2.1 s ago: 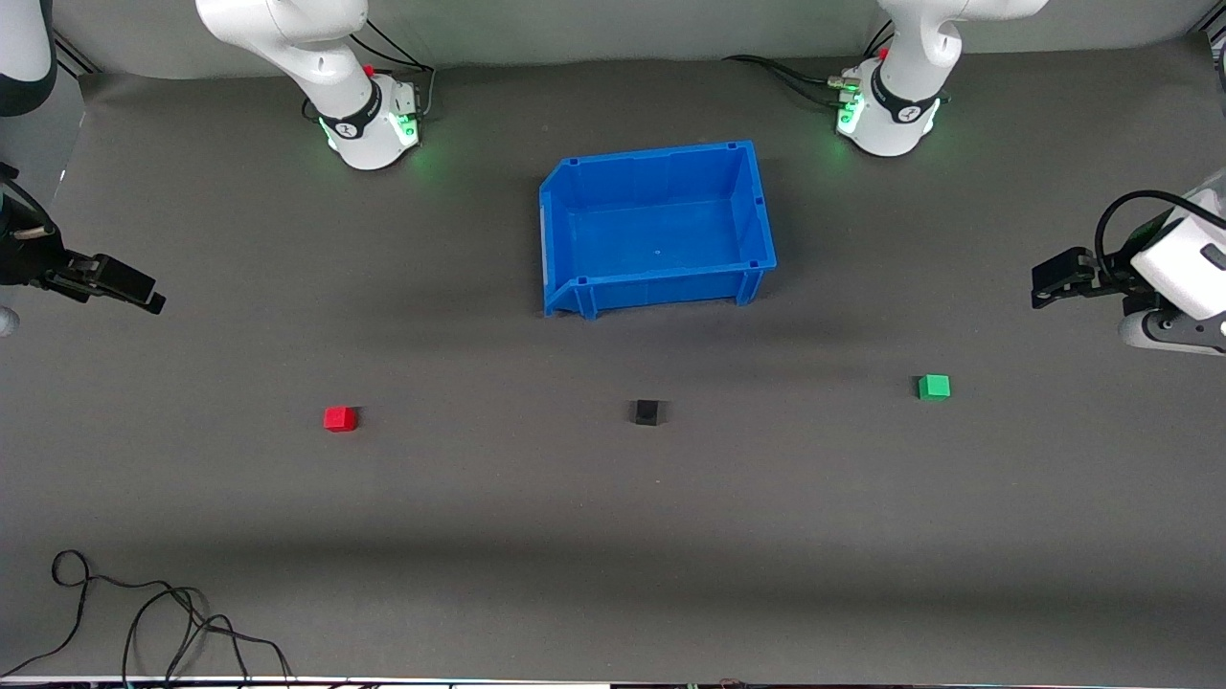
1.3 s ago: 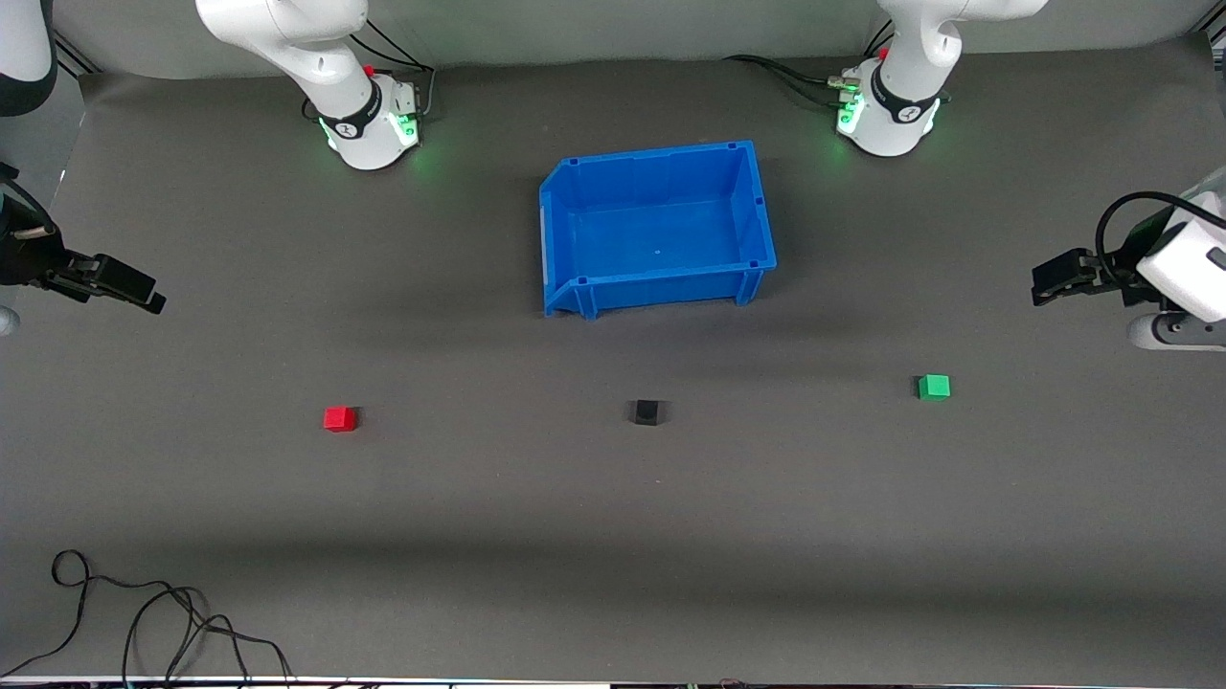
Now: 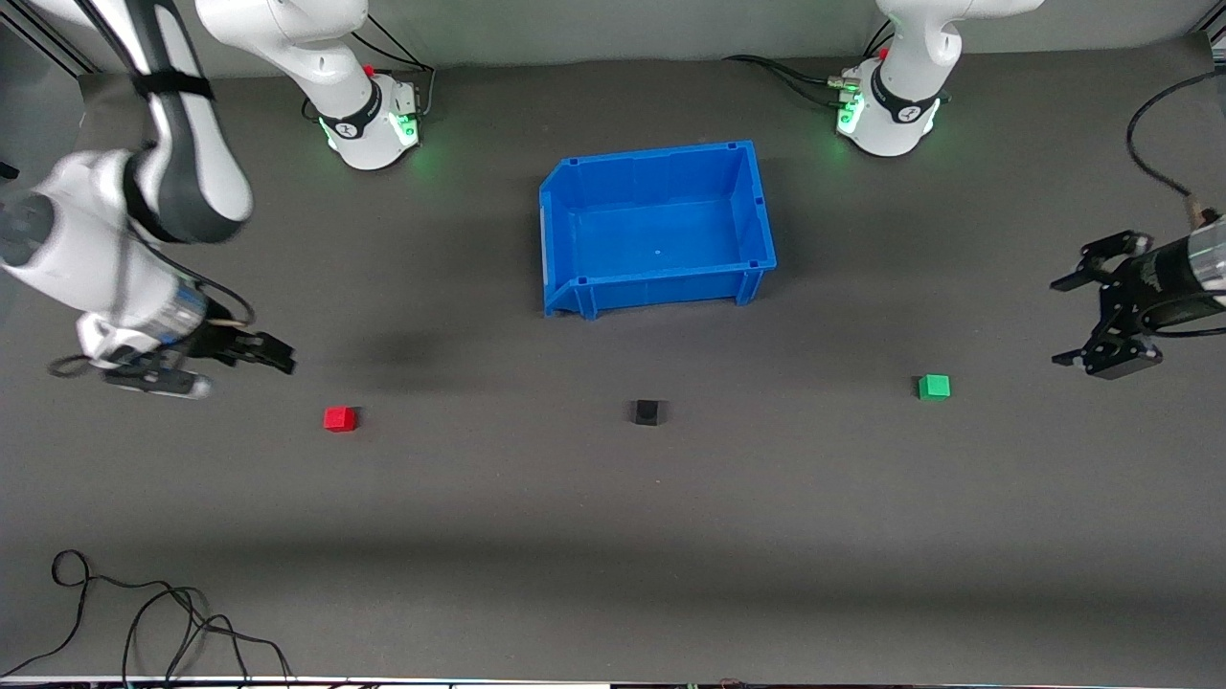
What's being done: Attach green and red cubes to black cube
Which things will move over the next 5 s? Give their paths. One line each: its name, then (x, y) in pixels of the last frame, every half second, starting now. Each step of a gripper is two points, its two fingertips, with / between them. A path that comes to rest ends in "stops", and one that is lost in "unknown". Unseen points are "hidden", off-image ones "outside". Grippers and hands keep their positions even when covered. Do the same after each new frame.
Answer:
red cube: (339, 419) (339, 419) (339, 419) (339, 419) (339, 419) (339, 419) (339, 419) (357, 421) (408, 422) (459, 428) (496, 441)
green cube: (933, 387) (933, 387) (933, 387) (933, 387) (933, 387) (933, 386) (933, 385) (939, 392) (933, 403) (874, 411) (781, 416)
robot's left gripper: (1057, 359)/(1056, 291) (1014, 375)/(999, 317) (971, 396)/(960, 345) (953, 403)/(943, 355) (945, 403)/(935, 362) (939, 394)/(935, 375) (940, 396)/(936, 378) (947, 405)/(942, 386) (953, 415)/(948, 395) (883, 430)/(877, 409) (782, 431)/(776, 411)
robot's right gripper: (238, 362)/(290, 369) (287, 392)/(335, 399) (318, 410)/(362, 417) (324, 415)/(359, 421) (325, 424)/(353, 428) (327, 429)/(354, 433) (330, 431)/(349, 434) (336, 431)/(354, 436) (394, 427)/(405, 437) (456, 427)/(461, 444) (500, 441)/(501, 461)

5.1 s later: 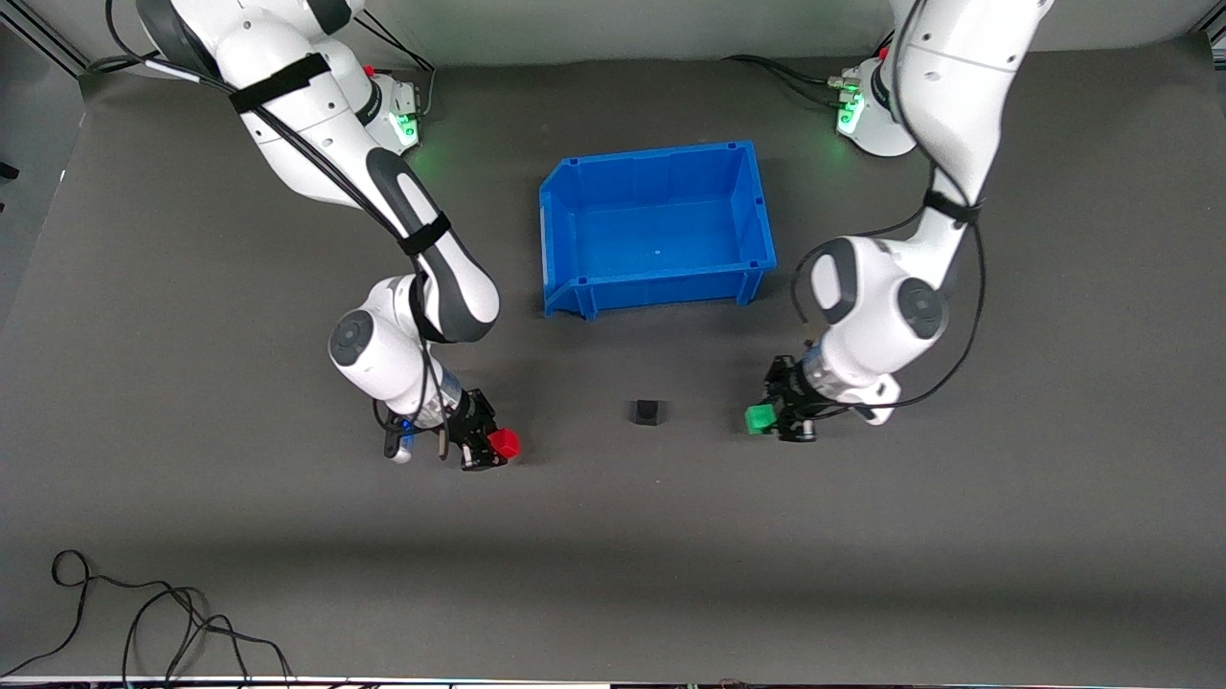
red cube: (504, 444) (528, 445) (560, 433) (587, 427) (605, 422) (617, 412) (621, 413) stops
green cube: (760, 417) (716, 416) (695, 412) (689, 410) (683, 411) (671, 411) (662, 411) stops
robot's left gripper: (764, 431)/(759, 411) (715, 432)/(711, 412) (697, 424)/(695, 405) (693, 423)/(691, 404) (687, 421)/(686, 402) (674, 422)/(672, 403) (667, 423)/(665, 404) (663, 427)/(660, 398) (683, 447)/(676, 399) (782, 474)/(776, 421) (913, 441)/(927, 386)
robot's right gripper: (503, 442)/(503, 462) (527, 438)/(526, 460) (563, 422)/(560, 444) (584, 418)/(579, 439) (603, 414)/(598, 435) (612, 400)/(608, 421) (616, 403)/(611, 424) (616, 404)/(611, 424) (619, 402)/(609, 442) (589, 407)/(585, 456) (472, 362)/(491, 417)

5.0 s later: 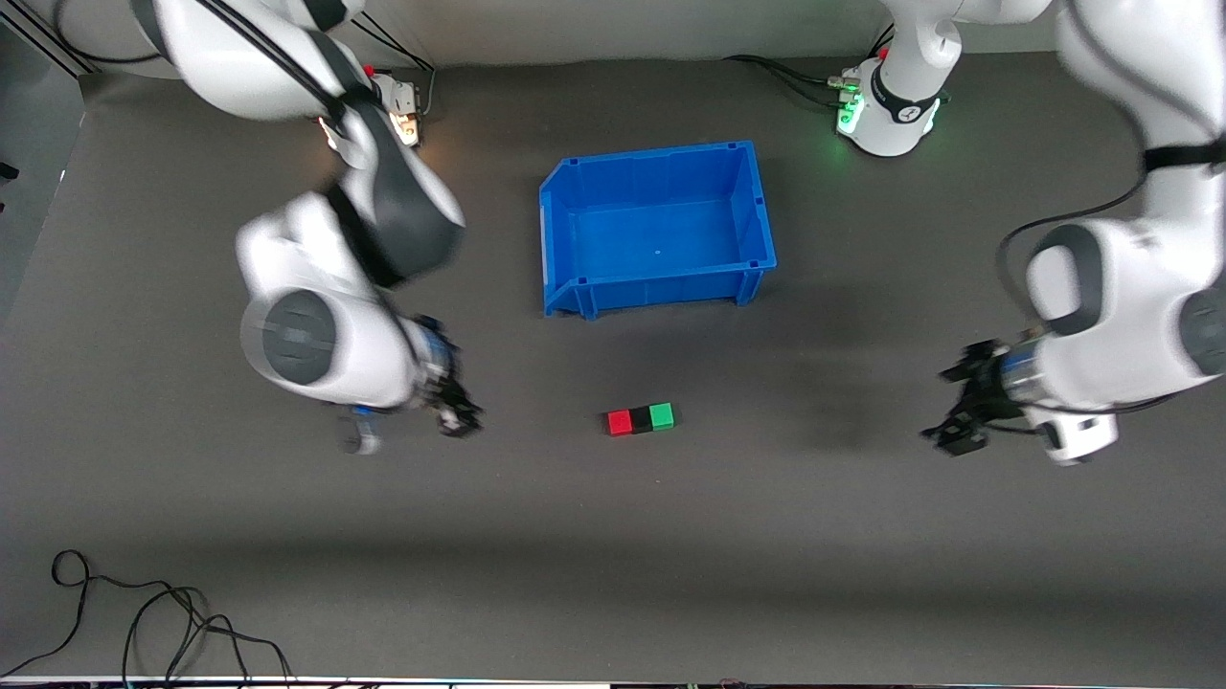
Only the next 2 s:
robot's left gripper: (924, 436)/(940, 381) (1021, 354)/(1068, 318) (1045, 316)/(1116, 305) (1031, 298)/(1112, 296) (1039, 298)/(1119, 298)
robot's right gripper: (458, 356)/(479, 411) (243, 292)/(293, 331) (121, 269)/(180, 291) (122, 306)/(183, 317) (135, 300)/(197, 309)

